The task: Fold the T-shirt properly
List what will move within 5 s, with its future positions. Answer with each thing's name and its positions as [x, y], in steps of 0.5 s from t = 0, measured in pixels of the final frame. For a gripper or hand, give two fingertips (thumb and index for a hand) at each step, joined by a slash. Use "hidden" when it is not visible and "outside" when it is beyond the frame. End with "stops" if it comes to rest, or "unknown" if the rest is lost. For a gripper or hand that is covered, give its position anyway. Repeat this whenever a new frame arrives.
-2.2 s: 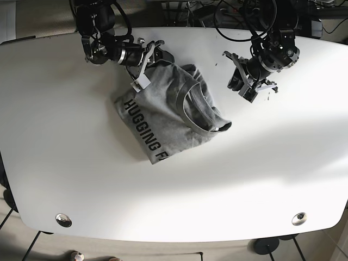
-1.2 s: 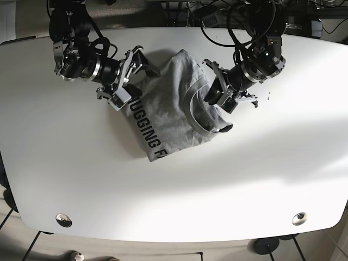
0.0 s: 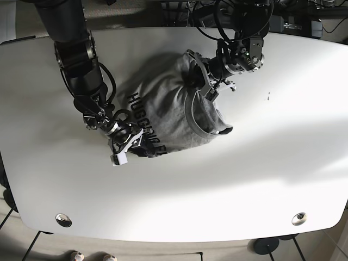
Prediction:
grey T-shirt with black lettering: [171, 108] [167, 123] [164, 127] [165, 127] [169, 130] [173, 133] [190, 132] [264, 114] [338, 96] stops
robot's left gripper: [193, 87]/[191, 85] [207, 131]/[205, 130] [188, 155]/[186, 153] [187, 118]/[185, 116] [200, 158]/[197, 155] [185, 153]/[162, 145] [199, 139]/[180, 129] [328, 98]/[313, 95] [338, 104]/[322, 98] [264, 114]/[244, 107] [235, 31]/[215, 26]
robot's right gripper: [151, 152]/[145, 153] [122, 130]/[116, 132] [107, 124]/[101, 125] [118, 136]/[112, 137] [145, 99]/[139, 101] [114, 109]/[108, 110] [85, 115]/[79, 115] [90, 111]/[83, 112] [97, 99]/[91, 101] [93, 80]/[86, 81] [92, 33]/[85, 34]

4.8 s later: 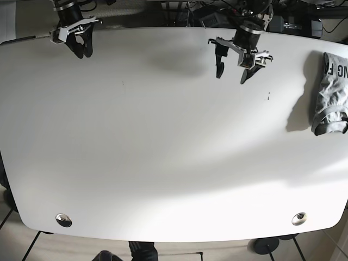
grey T-shirt with black lettering: [338, 96] [338, 96] [339, 95] [335, 119] hidden hidden hidden hidden hidden hidden hidden
plain grey T-shirt: hidden [134, 152] [134, 152] [134, 152] [135, 152] [138, 141] [142, 117] [130, 104] [123, 103] [122, 110] [120, 111]
human hand with wristwatch: outside [203, 194]/[201, 178] [330, 116]/[319, 107] [326, 150]/[315, 141] outside outside outside outside outside outside outside
robot's left gripper: [241, 73]/[220, 67] outside [242, 69]/[220, 65] [240, 87]/[219, 83] [240, 99]/[219, 96] [241, 106]/[219, 103] [241, 117]/[219, 114] [236, 135]/[216, 135] [194, 164]/[176, 159] [219, 163]/[200, 159] [233, 153]/[214, 150]
robot's right gripper: [88, 55]/[81, 56] [94, 9]/[88, 10] [91, 66]/[84, 67] [92, 132]/[76, 135] [98, 161]/[84, 160] [100, 142]/[98, 142] [109, 90]/[107, 91] [85, 73]/[83, 73] [80, 73]/[77, 73] [63, 105]/[61, 106] [78, 99]/[47, 102]

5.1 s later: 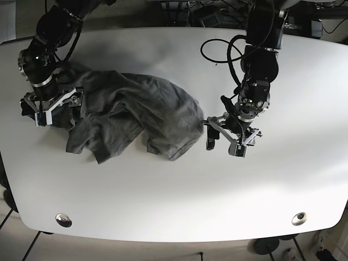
plain grey T-shirt: [120, 111] [120, 111] [123, 114] [128, 142] [132, 169] [135, 192] [133, 195] [132, 199] [136, 203] [177, 220] [196, 193]
robot's left gripper: [232, 153]/[213, 150] [232, 148]/[212, 144] [244, 148]/[225, 146] [248, 140]/[228, 138] [242, 136]/[221, 132] [201, 163]/[182, 156] [185, 161]/[169, 151] [175, 144]/[174, 143] [241, 198]/[240, 198] outside [341, 198]/[340, 198]
robot's right gripper: [75, 120]/[44, 123] [89, 142]/[65, 140] [79, 153]/[77, 153] [132, 235]/[129, 237] outside outside outside outside outside outside [63, 243]/[60, 243]

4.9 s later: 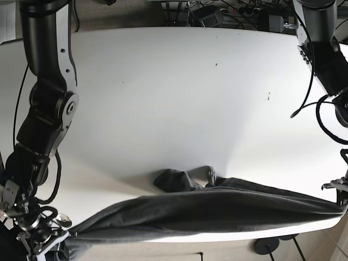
plain grey T-shirt: [198, 209] [188, 140] [184, 104] [182, 91] [182, 91] [182, 91] [182, 91] [182, 90] [193, 129] [205, 167] [194, 214]
robot's left gripper: [344, 214]/[343, 214] [335, 136]/[334, 136] [328, 85]/[327, 85] [329, 74]/[314, 74] [311, 94]/[292, 90] [262, 155]/[245, 151] [240, 147]/[225, 140] [235, 127]/[228, 123] [273, 165]/[272, 164] [297, 211]/[296, 211] outside
robot's right gripper: outside [65, 147]/[62, 147] [68, 82]/[66, 82] [70, 75]/[68, 74] [69, 75]/[67, 74] [70, 79]/[68, 79] [69, 82]/[67, 81] [69, 85]/[67, 85] [70, 109]/[68, 109] [73, 189]/[71, 189] outside

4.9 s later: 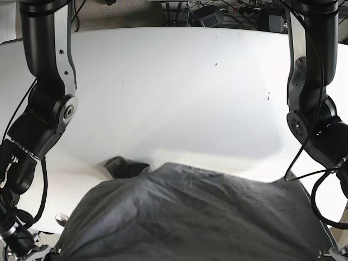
plain grey T-shirt: [196, 220] [185, 188] [186, 117] [184, 102] [184, 102] [184, 102] [184, 102] [184, 102] [183, 101] [181, 112] [175, 186]
robot's left gripper: outside [316, 192]/[315, 192] [305, 99]/[304, 99] [309, 84]/[306, 83] [319, 100]/[302, 95] [328, 118]/[311, 115] [331, 130]/[314, 129] [309, 144]/[289, 150] [281, 148]/[268, 149] [285, 154]/[285, 154] [291, 240]/[290, 240]
robot's right gripper: outside [65, 192]/[63, 192] [74, 80]/[72, 80] [74, 61]/[52, 54] [87, 109]/[60, 106] [89, 134]/[68, 128] [102, 124]/[93, 123] [98, 123]/[97, 122] [99, 123]/[97, 123] [86, 129]/[84, 129] [57, 218]/[55, 218]

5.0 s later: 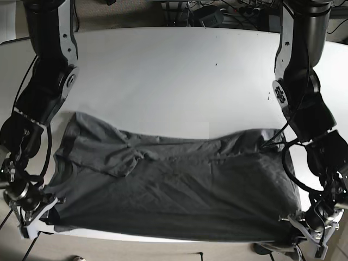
plain grey T-shirt: [175, 186] [186, 231] [182, 144] [180, 133] [179, 127] [180, 127] [181, 117] [182, 99] [182, 96] stops
robot's left gripper: [291, 240]/[290, 240] [315, 246]/[314, 246] [297, 129]/[296, 128] [307, 97]/[290, 93] [312, 99]/[294, 93] [306, 89]/[288, 86] [296, 75]/[295, 75] [317, 52]/[301, 49] [319, 104]/[301, 100] [300, 149]/[282, 144] [297, 149]/[279, 145]
robot's right gripper: [57, 218]/[55, 218] [62, 242]/[60, 242] [76, 120]/[75, 120] [79, 82]/[70, 83] [74, 73]/[49, 76] [82, 74]/[71, 75] [71, 69]/[69, 70] [72, 46]/[60, 48] [72, 98]/[48, 103] [94, 160]/[73, 162] [103, 148]/[85, 148]

